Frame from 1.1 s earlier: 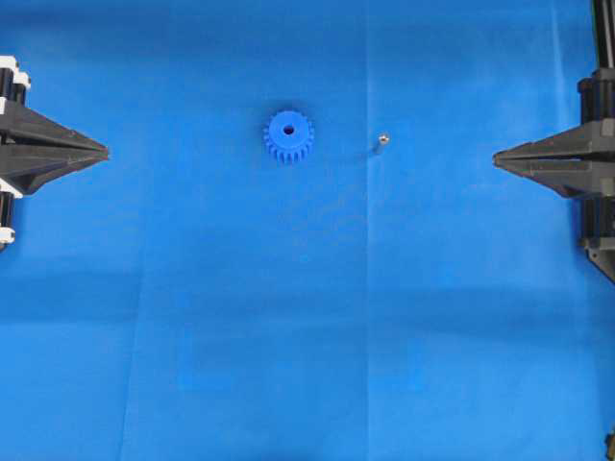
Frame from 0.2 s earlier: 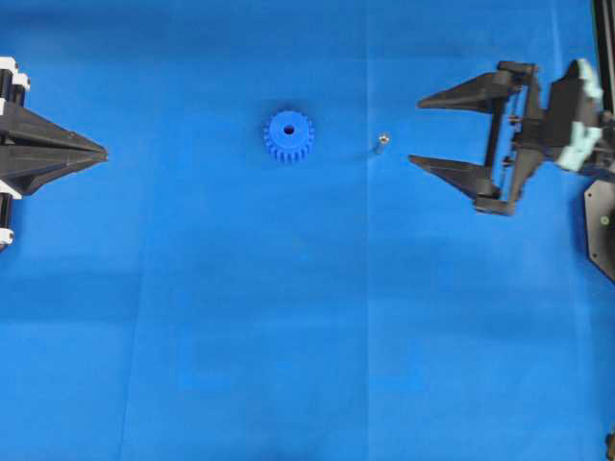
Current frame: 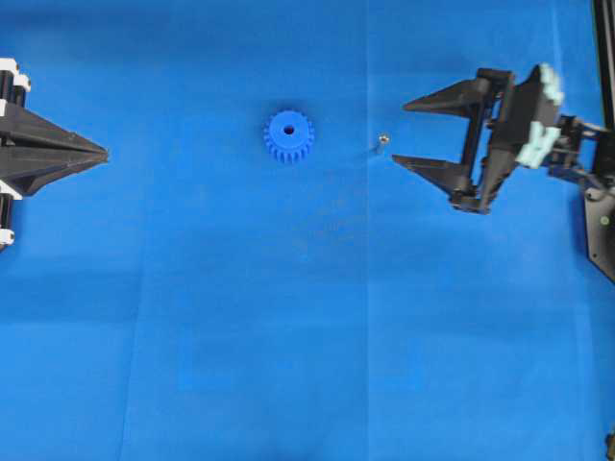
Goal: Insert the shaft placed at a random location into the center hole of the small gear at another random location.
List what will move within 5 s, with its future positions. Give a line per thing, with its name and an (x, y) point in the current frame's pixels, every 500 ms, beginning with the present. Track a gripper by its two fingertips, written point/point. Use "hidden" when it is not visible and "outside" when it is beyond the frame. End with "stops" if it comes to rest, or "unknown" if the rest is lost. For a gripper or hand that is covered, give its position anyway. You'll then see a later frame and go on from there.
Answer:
small metal shaft: (381, 143) (381, 143) (381, 143) (381, 137) (358, 120) (321, 114) (286, 119) (287, 123) (288, 126) hidden hidden
robot's left gripper: (96, 147)/(95, 156) (100, 151)/(99, 159) (100, 152)/(99, 160) (101, 152)/(100, 160) (101, 152)/(100, 160) (102, 153)/(101, 161) stops
robot's right gripper: (394, 152)/(407, 106) (373, 157)/(390, 117) (375, 145)/(383, 126) (378, 139)/(380, 135) (358, 118)/(360, 112) (292, 103)/(294, 98) (277, 116)/(279, 111) (278, 120)/(280, 115) (280, 125)/(282, 121) (277, 133)/(285, 114) (269, 147)/(290, 97)

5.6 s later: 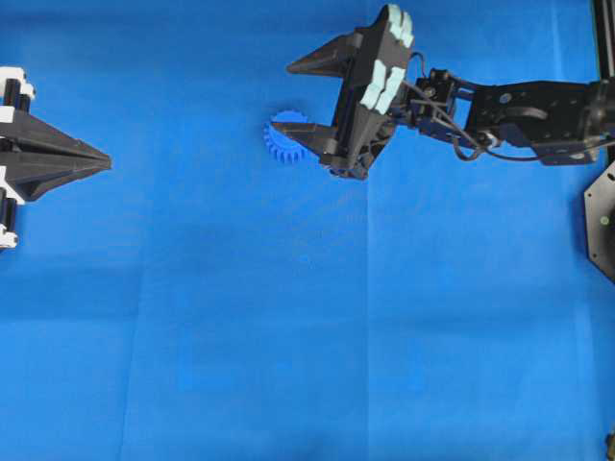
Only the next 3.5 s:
robot's right gripper: (268, 118)/(291, 62) (307, 130)/(327, 72) (330, 138)/(349, 79) stops

